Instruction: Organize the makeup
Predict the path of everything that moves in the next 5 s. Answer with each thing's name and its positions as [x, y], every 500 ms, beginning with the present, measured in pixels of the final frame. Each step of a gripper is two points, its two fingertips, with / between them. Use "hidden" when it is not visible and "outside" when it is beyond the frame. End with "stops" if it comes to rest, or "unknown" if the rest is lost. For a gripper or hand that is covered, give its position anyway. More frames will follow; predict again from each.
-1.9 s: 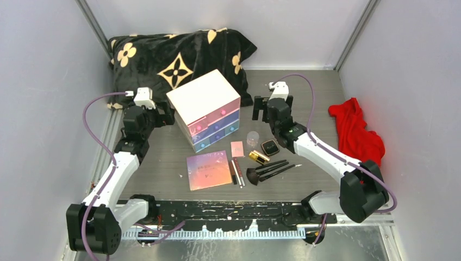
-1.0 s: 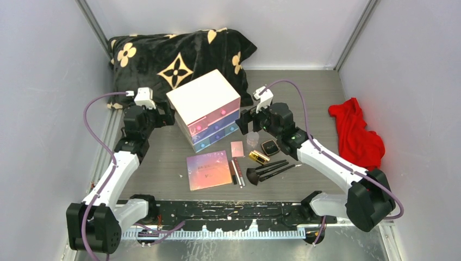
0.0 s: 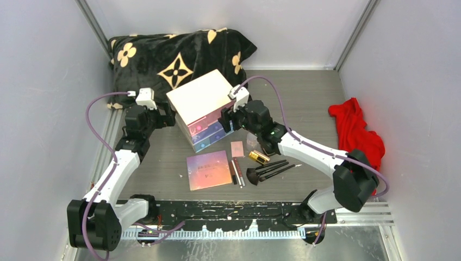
robot's left gripper: [154, 113]/[174, 112] [154, 113]/[174, 112] [154, 113]/[174, 112] [154, 113]/[174, 112] [155, 115]/[175, 113] [153, 108]/[173, 106] [164, 95]/[176, 96] [186, 94]/[196, 97] [196, 91]/[199, 92] [198, 86]/[198, 86] [198, 83]/[199, 83]
robot's right gripper: [218, 119]/[231, 111] [217, 116]/[228, 109] [220, 114]/[225, 111] [221, 114]/[224, 112] [226, 118]/[230, 116] [227, 119]/[230, 117] [224, 117]/[228, 115] [223, 116]/[227, 114] [223, 116]/[226, 114] [223, 116]/[227, 114] [232, 124]/[235, 122]

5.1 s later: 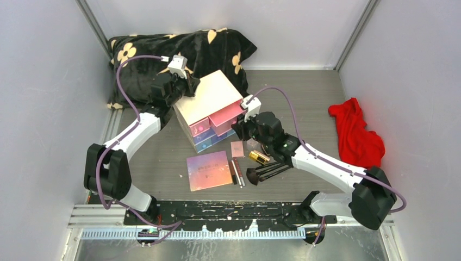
wide pink drawer: [228, 117] [234, 120] [235, 120] [234, 120] [227, 121] [223, 126] stops
robot's left gripper: [198, 82]/[199, 82] [200, 82]/[200, 82] [200, 82]/[201, 82] [194, 81]/[206, 84] [182, 84]/[203, 89] [175, 89]/[196, 93] [167, 80]/[190, 85] [163, 82]/[187, 86] [164, 87]/[187, 91] stops
robot's right gripper: [233, 125]/[237, 123] [247, 134]/[249, 133] [256, 141]/[262, 138] [256, 138]/[277, 130] [260, 137]/[282, 131] [259, 140]/[281, 135] [257, 139]/[279, 136] [258, 139]/[278, 136] [254, 144]/[272, 140] [248, 144]/[265, 138] [248, 140]/[258, 137]

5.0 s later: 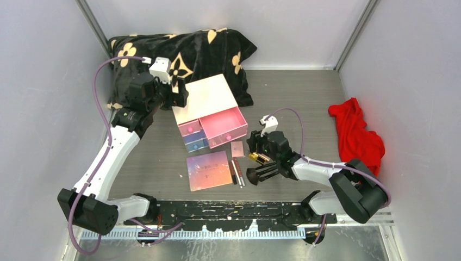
clear plastic bottle: [253, 139] [254, 124] [256, 107] [251, 102] [252, 102] [241, 107] [234, 112] [226, 117] [221, 121] [220, 123] [217, 127]
robot's right gripper: [248, 140]/[258, 137] [253, 136]/[264, 133] [251, 107]/[264, 103] [244, 105]/[256, 99] [247, 104]/[258, 98] [236, 111]/[245, 102] [225, 121]/[232, 112] [214, 132]/[221, 123] [219, 121]/[232, 110] [223, 114]/[237, 103] [227, 115]/[238, 107]

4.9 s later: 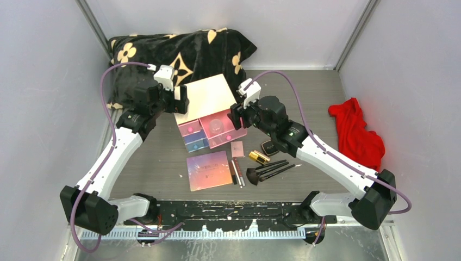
wide pink drawer: [223, 126] [223, 126] [223, 126] [224, 126] [231, 124] [234, 123] stops
clear plastic bottle: [216, 127] [221, 125] hidden hidden hidden hidden [237, 116] [234, 118] [231, 120] stops
robot's right gripper: [228, 115]/[240, 106] [213, 124]/[216, 118] [207, 132]/[211, 127] [222, 119]/[226, 116] [234, 110]/[240, 108] [247, 99]/[253, 98] [243, 104]/[248, 103] [228, 113]/[232, 110] [251, 101]/[270, 96] [258, 115]/[281, 115] [266, 118]/[289, 118]

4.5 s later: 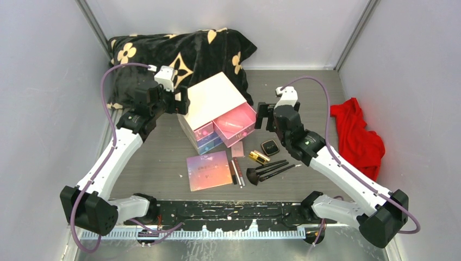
black square compact: [270, 148] [270, 148] [270, 148] [270, 148] [270, 148] [270, 148] [270, 148] [270, 148] [269, 148] [274, 143] [279, 135]
robot's right gripper: [258, 116]/[281, 115] [265, 118]/[288, 118] [268, 123]/[291, 122] [268, 135]/[290, 135] [268, 144]/[289, 145] [264, 146]/[284, 146] [264, 149]/[284, 149] [264, 148]/[283, 148] [262, 147]/[282, 146] [267, 145]/[279, 145] [273, 132]/[288, 134]

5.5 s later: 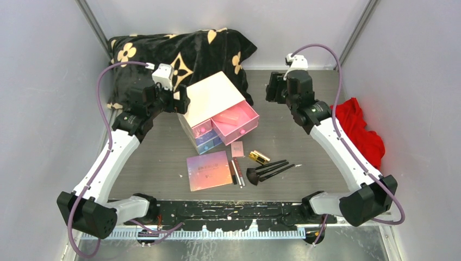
black square compact: [275, 96] [254, 99] [251, 104] [246, 114] [269, 121] [282, 139] [281, 151] [278, 149] [280, 143] stops
robot's right gripper: [268, 89]/[285, 90] [249, 97]/[263, 93] [245, 103]/[259, 96] [235, 111]/[248, 103] [267, 101]/[284, 98] [276, 141]/[291, 142] [274, 148]/[288, 150] [271, 145]/[285, 147] [273, 137]/[288, 138] [270, 139]/[289, 141] [263, 128]/[283, 127]

